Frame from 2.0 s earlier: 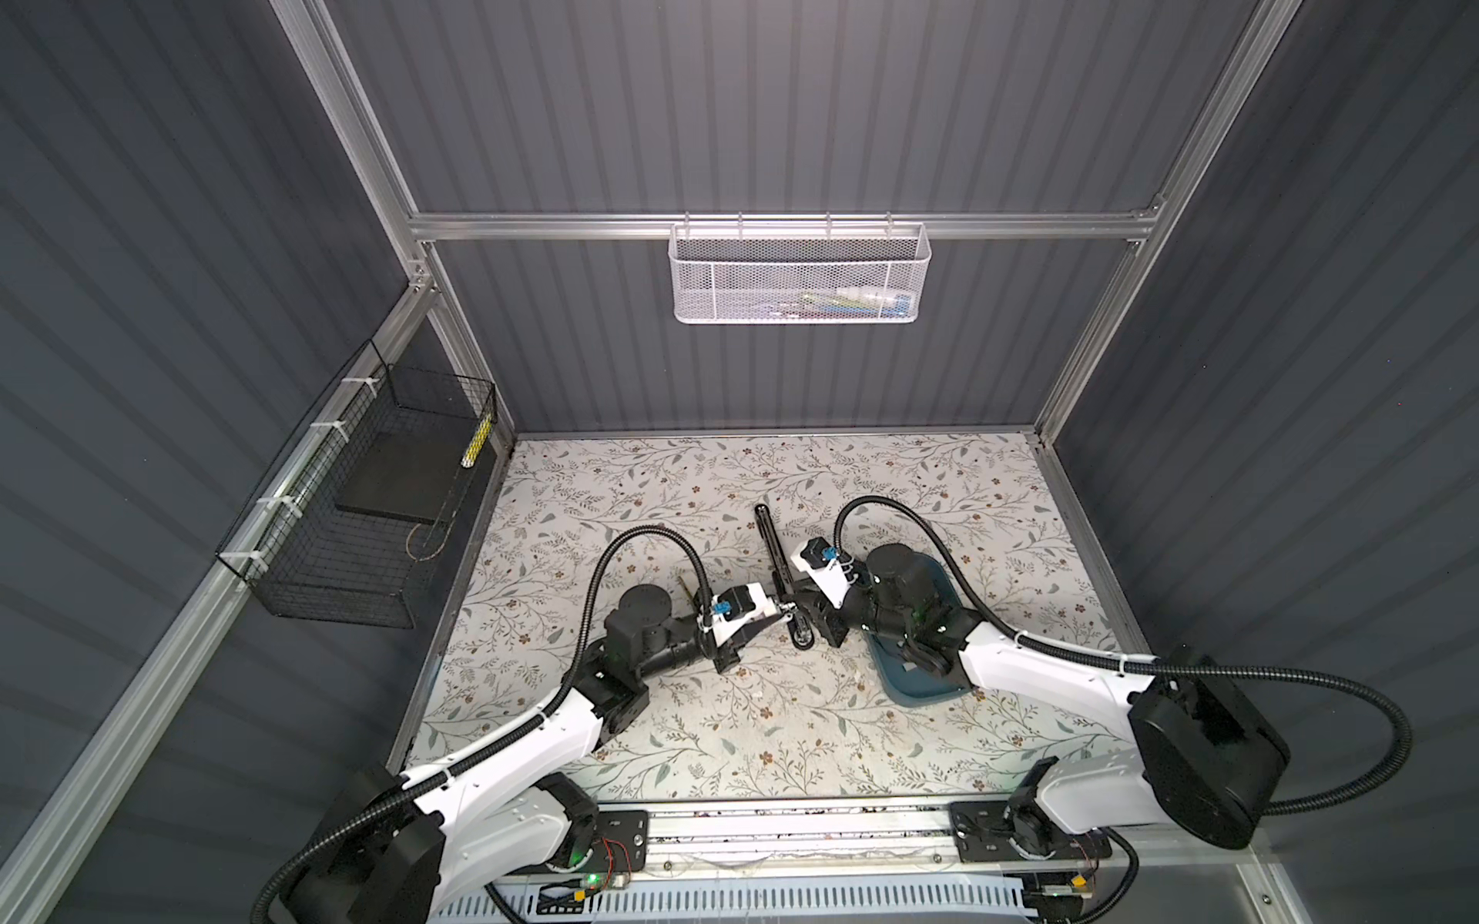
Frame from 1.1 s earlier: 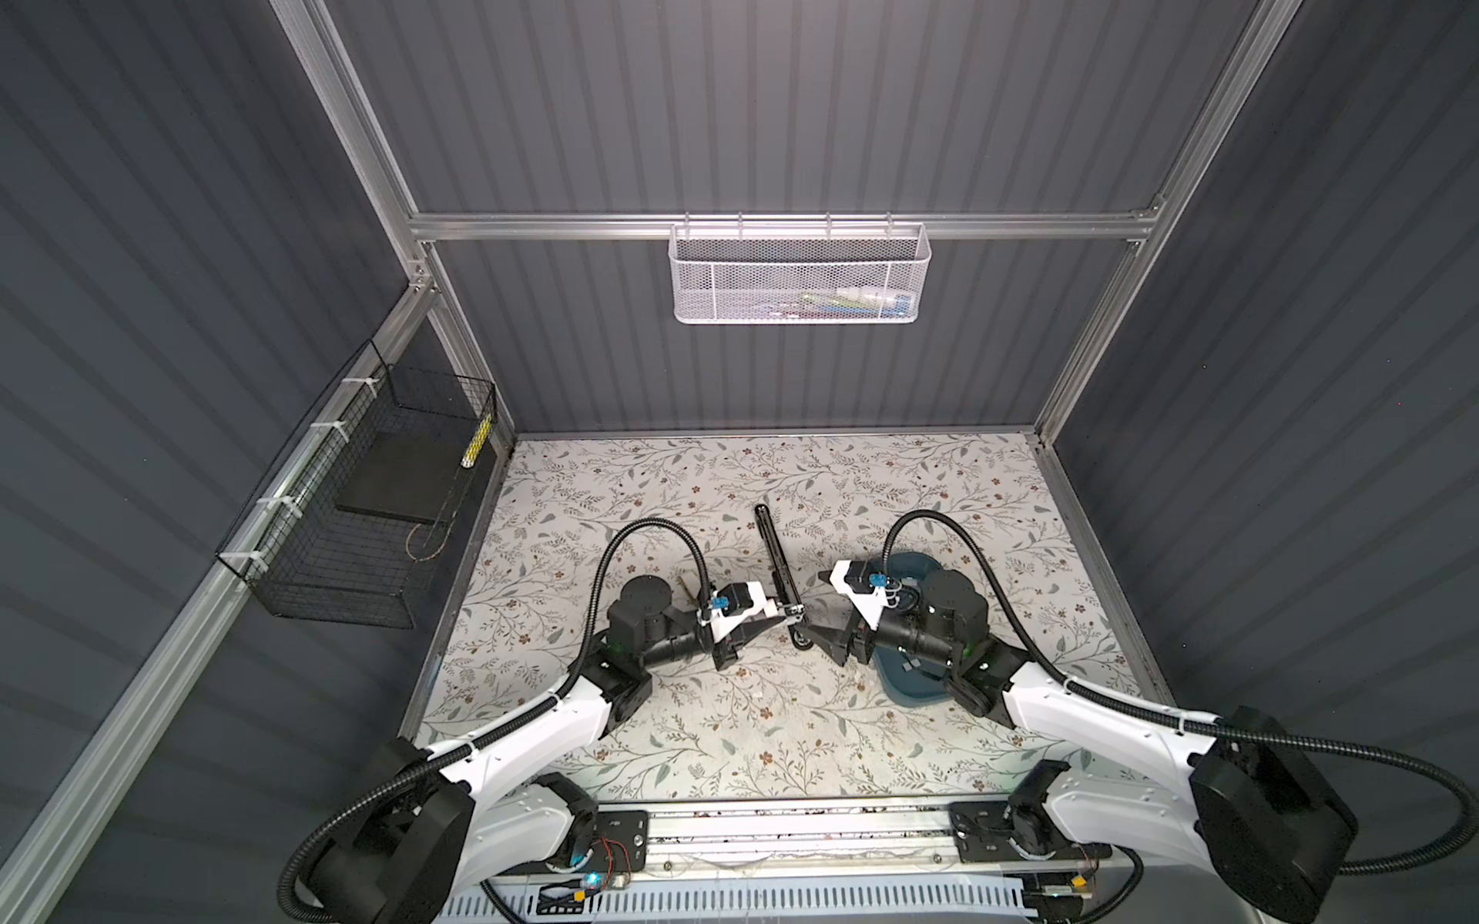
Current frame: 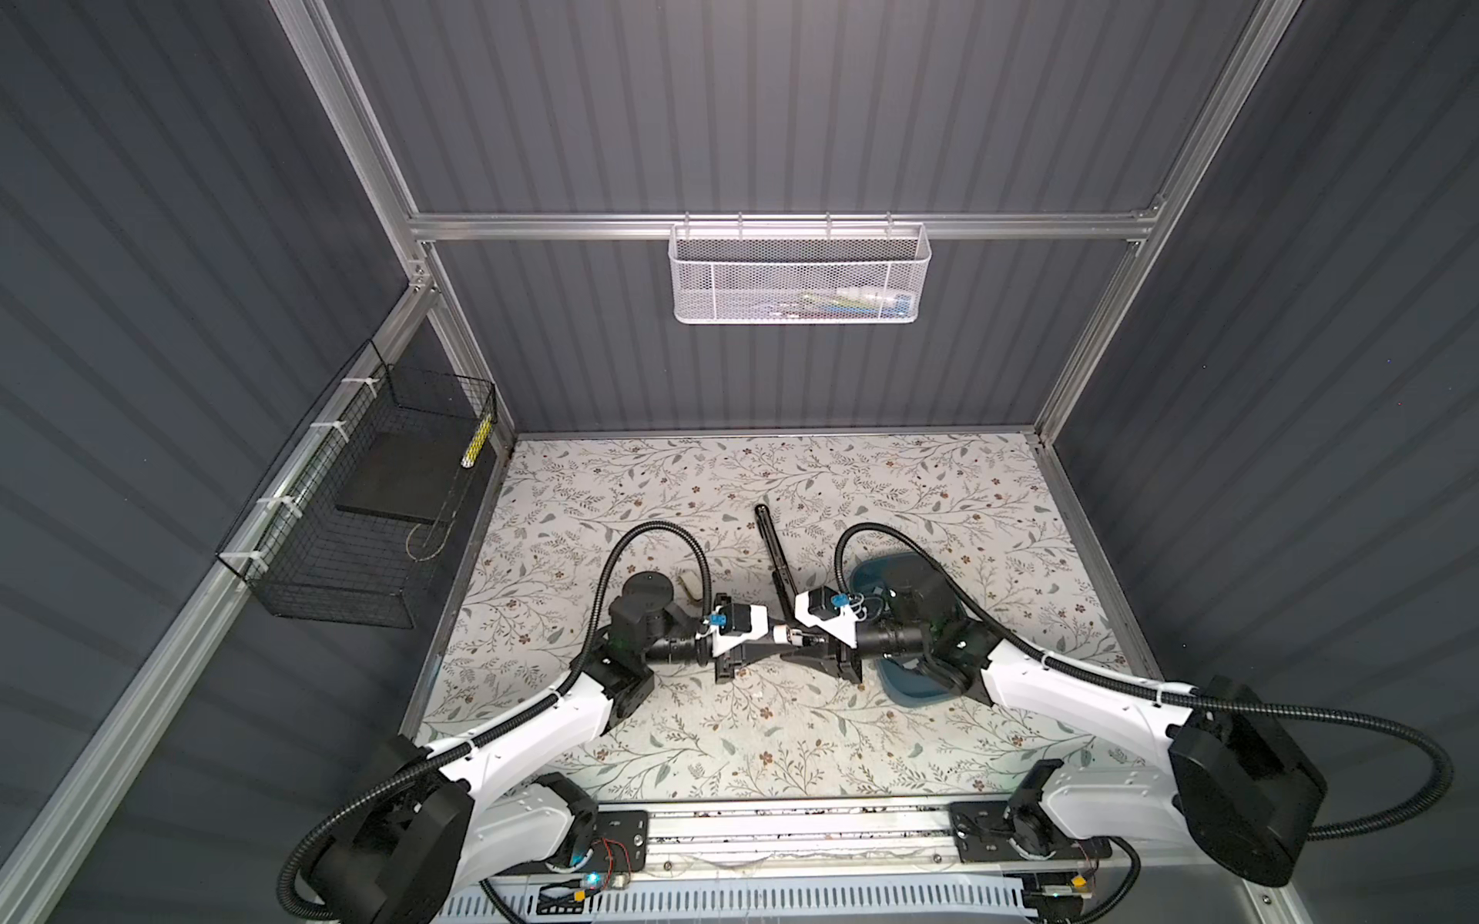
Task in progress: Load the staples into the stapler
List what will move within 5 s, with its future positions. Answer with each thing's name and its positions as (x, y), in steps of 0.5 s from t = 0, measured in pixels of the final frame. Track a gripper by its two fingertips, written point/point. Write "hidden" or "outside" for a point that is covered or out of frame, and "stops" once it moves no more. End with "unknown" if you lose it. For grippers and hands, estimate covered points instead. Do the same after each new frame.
pink mini stapler: (788, 633) (786, 631) (799, 590) (779, 562) (773, 575) (771, 598) (770, 621) stops
robot's left gripper: (793, 627)/(794, 644) (792, 626)/(794, 643) (747, 568)/(780, 624) (624, 553)/(689, 560) (592, 565)/(657, 554) (591, 563)/(656, 552) (591, 563)/(657, 551) (611, 551)/(677, 549) (677, 434)/(732, 471) (699, 530)/(688, 577) (697, 577)/(674, 611)
robot's right gripper: (782, 657)/(783, 631) (781, 652)/(784, 621) (785, 621)/(791, 604) (782, 563)/(796, 557) (755, 614)/(770, 609) (757, 626)/(772, 621) (751, 625)/(784, 615) (763, 589)/(802, 575) (854, 550)/(895, 551) stops

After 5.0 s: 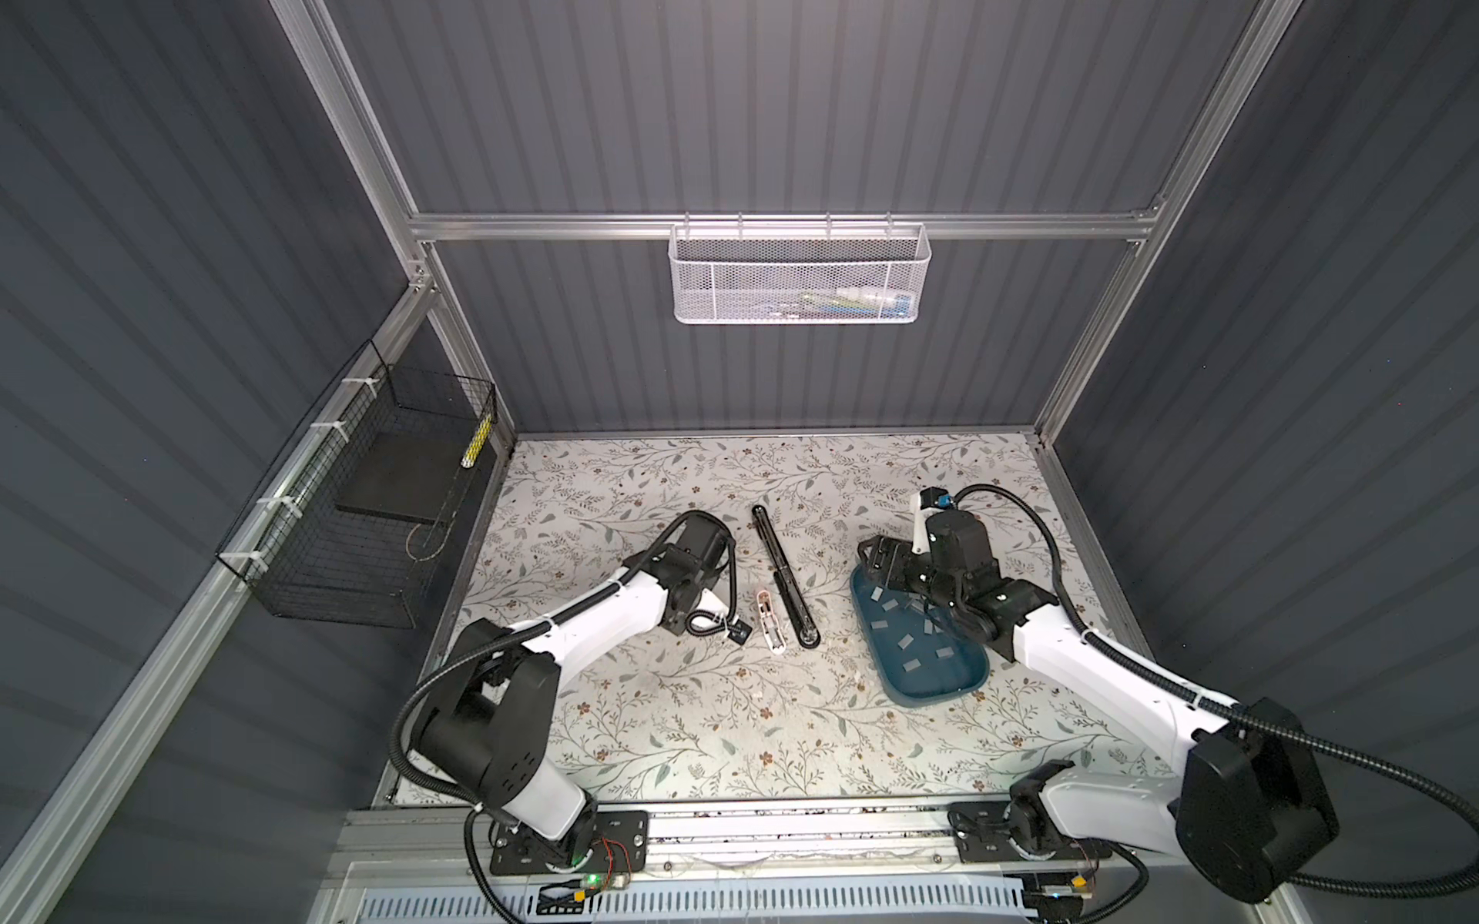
beige mini stapler: hidden hidden hidden hidden hidden (774, 550) (776, 560) (778, 576) (780, 586) (780, 595) (778, 600)
robot's left gripper: (697, 577)/(674, 612) (703, 577)/(677, 607) (696, 585)/(682, 600) (695, 584)/(683, 596) (706, 574)/(698, 586) (762, 505)/(768, 520) (764, 608)/(772, 619) (767, 586)/(775, 599) (772, 591)/(779, 604) (769, 596)/(776, 610) (764, 600)/(771, 614)
robot's right gripper: (860, 547)/(903, 554) (856, 550)/(898, 558) (854, 553)/(896, 563) (854, 553)/(894, 563) (855, 550)/(896, 561) (862, 550)/(904, 562) (856, 550)/(892, 558) (805, 569)/(840, 561) (772, 586)/(804, 570) (777, 574)/(808, 565) (786, 576)/(820, 567)

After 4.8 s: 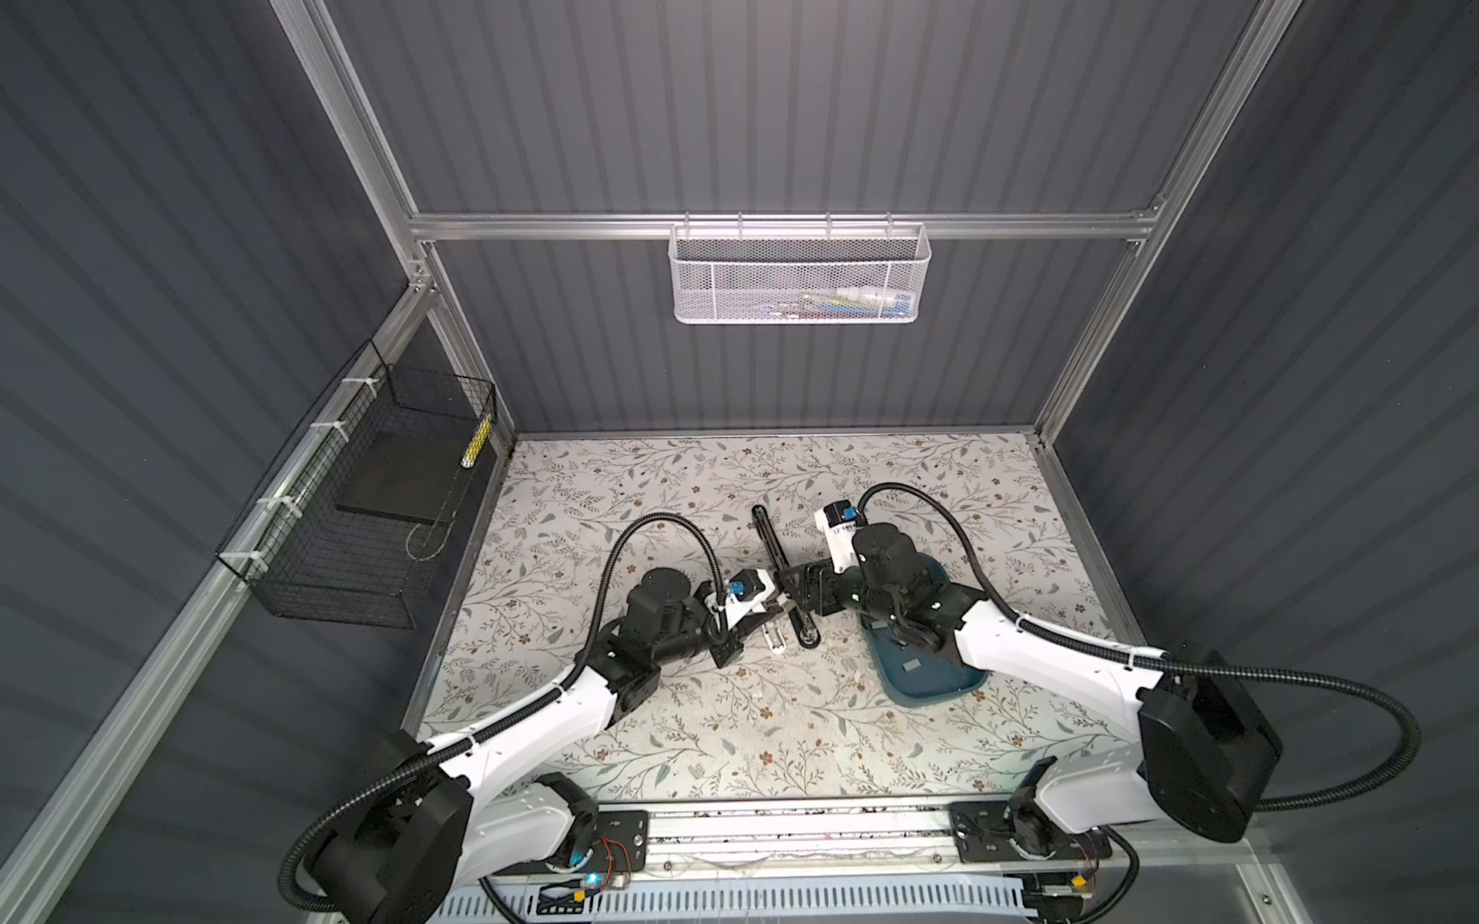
beige mini stapler: (779, 598) (776, 601) (776, 606) (778, 613) (771, 614) (777, 626) (783, 637) (784, 643) (782, 633) (816, 582) (819, 535)
robot's left gripper: (766, 599)/(774, 613) (762, 592)/(770, 606) (760, 596)/(768, 611) (768, 607)/(775, 623) (763, 609)/(770, 624) (768, 616)/(773, 633) (786, 631)/(788, 649) (787, 637)/(789, 655) (776, 611)/(788, 662) (722, 567)/(766, 623) (679, 553)/(737, 589)
robot's right gripper: (782, 575)/(813, 567) (795, 576)/(831, 566) (812, 602)/(848, 569) (801, 603)/(835, 565) (787, 608)/(818, 568) (795, 645)/(808, 595) (786, 670)/(792, 620) (785, 662)/(787, 634) (783, 660)/(784, 641) (808, 603)/(816, 590) (830, 566)/(842, 557)

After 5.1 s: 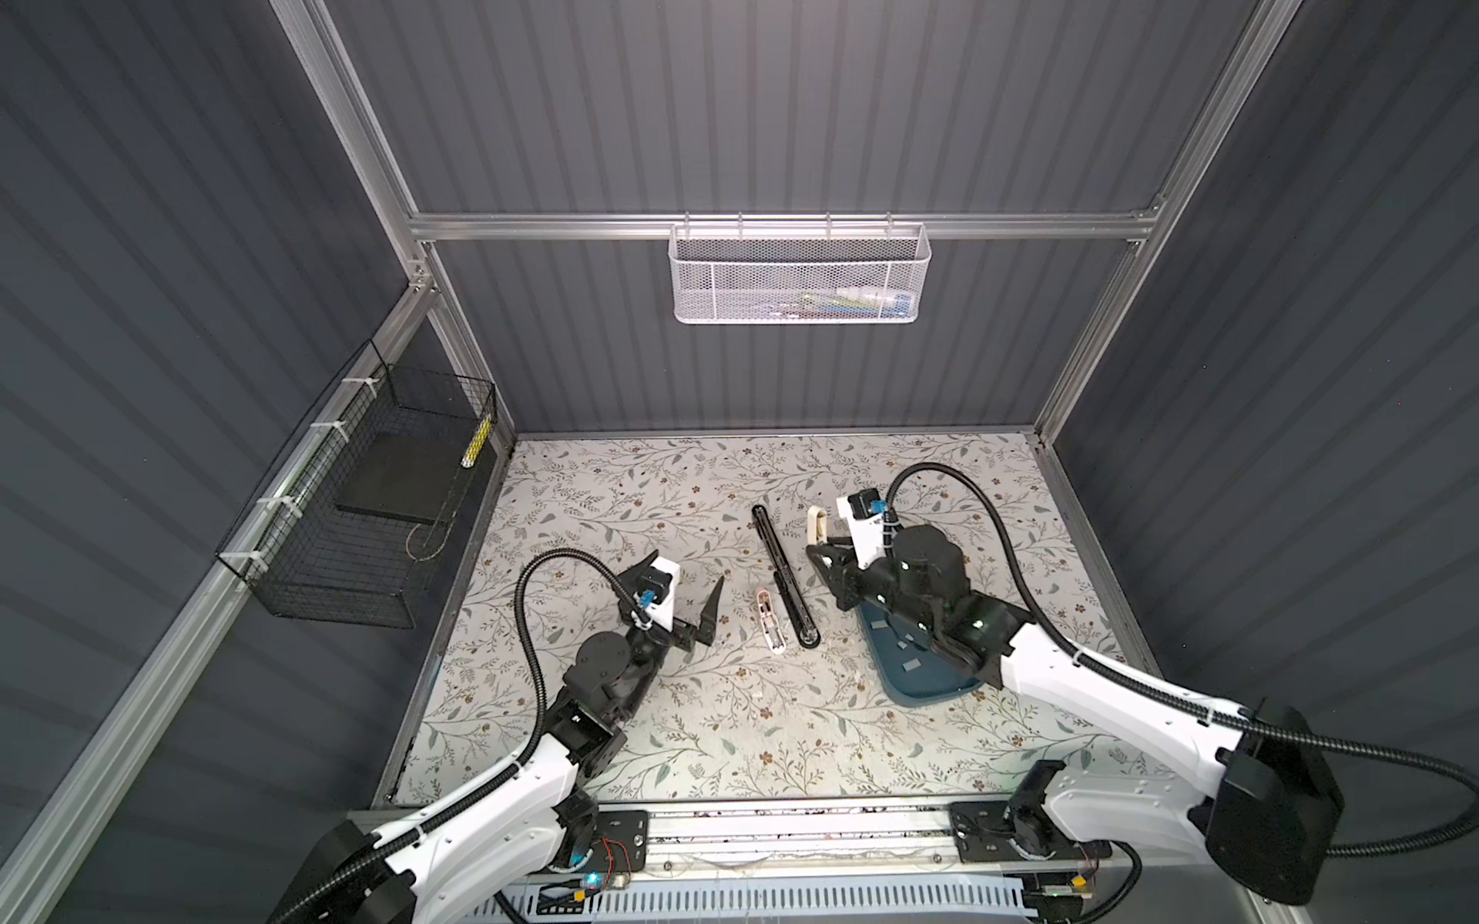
beige mini stapler: (816, 527) (751, 591) hidden hidden (744, 654) stops
robot's left gripper: (661, 553)/(722, 579) (617, 567)/(683, 570) (616, 569)/(681, 571) (616, 568)/(681, 570) (616, 567)/(680, 568) (588, 566)/(649, 552) (631, 555)/(694, 553) (643, 569)/(704, 568) stops
robot's right gripper: (811, 552)/(824, 545) (739, 621)/(753, 614) (735, 647)/(749, 642) (733, 650)/(752, 646) (723, 636)/(771, 621) (812, 543)/(877, 538) (925, 530)/(975, 542) (918, 560)/(949, 571) (909, 586)/(924, 591) (902, 590)/(918, 596) (893, 592)/(910, 598)

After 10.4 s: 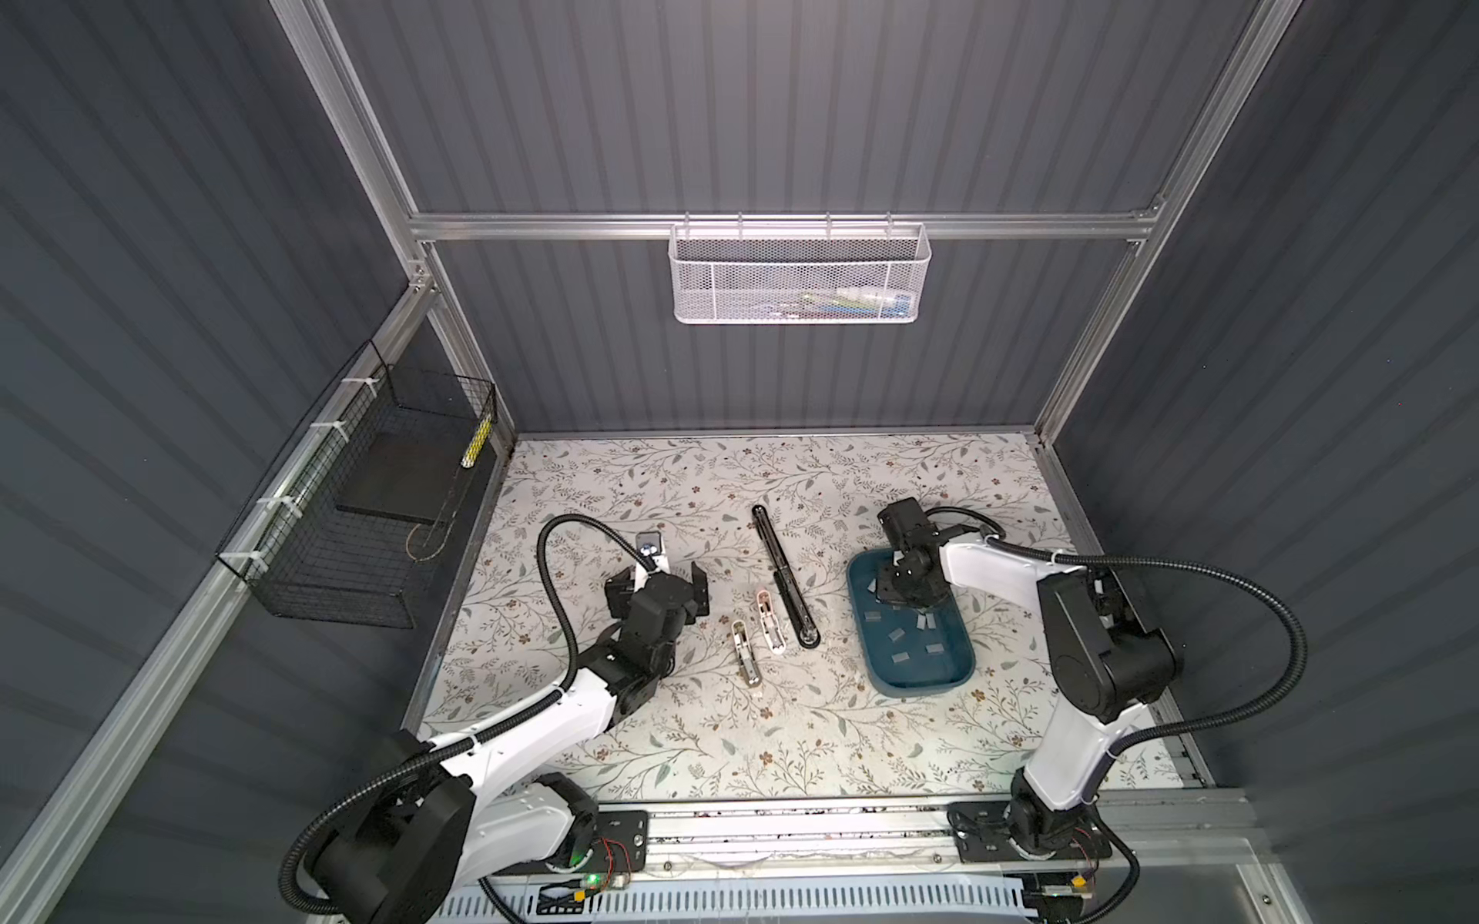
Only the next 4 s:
robot's right gripper: (891, 597)/(898, 598) (899, 598)/(905, 599) (884, 575)/(890, 576) (814, 574)/(819, 572) (802, 581)/(808, 580) (799, 585)/(805, 583) stops

